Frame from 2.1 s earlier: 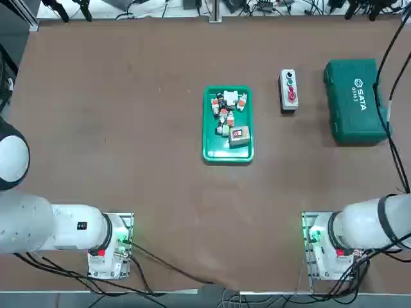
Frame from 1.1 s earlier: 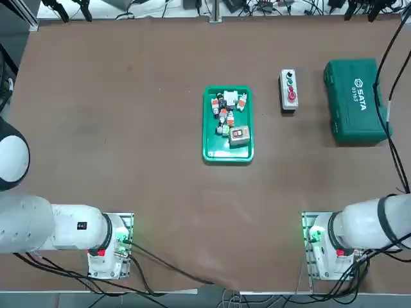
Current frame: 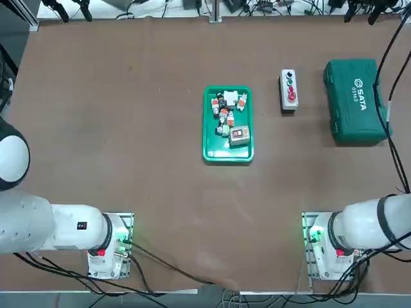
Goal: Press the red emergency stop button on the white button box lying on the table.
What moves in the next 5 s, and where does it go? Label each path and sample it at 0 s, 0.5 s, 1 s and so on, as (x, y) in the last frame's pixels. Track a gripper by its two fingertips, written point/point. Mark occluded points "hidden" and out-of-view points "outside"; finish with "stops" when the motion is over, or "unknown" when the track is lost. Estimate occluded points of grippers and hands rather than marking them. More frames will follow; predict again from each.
right gripper: (346, 22)/(371, 24) (347, 28)/(362, 29) (347, 32)/(352, 33) (326, 49)/(331, 49) (309, 64)/(313, 64) (302, 75)/(306, 75) (298, 84)/(302, 85) (296, 91)/(300, 91) (294, 93)/(298, 93) (293, 94)/(296, 95) (291, 96)/(295, 96)

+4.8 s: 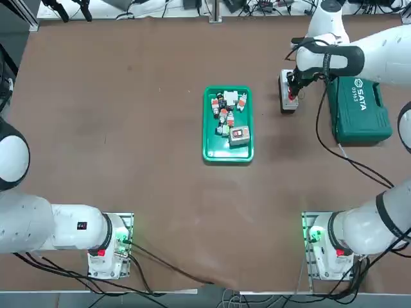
right gripper: (292, 95)/(295, 96) (291, 96)/(295, 97) (290, 97)/(294, 97) (290, 96)/(293, 97) (289, 95)/(293, 96) (293, 89)/(298, 90) (302, 78)/(308, 78) (312, 62)/(323, 63) (334, 34)/(355, 34) (349, 15)/(374, 17) (351, 27)/(376, 25)

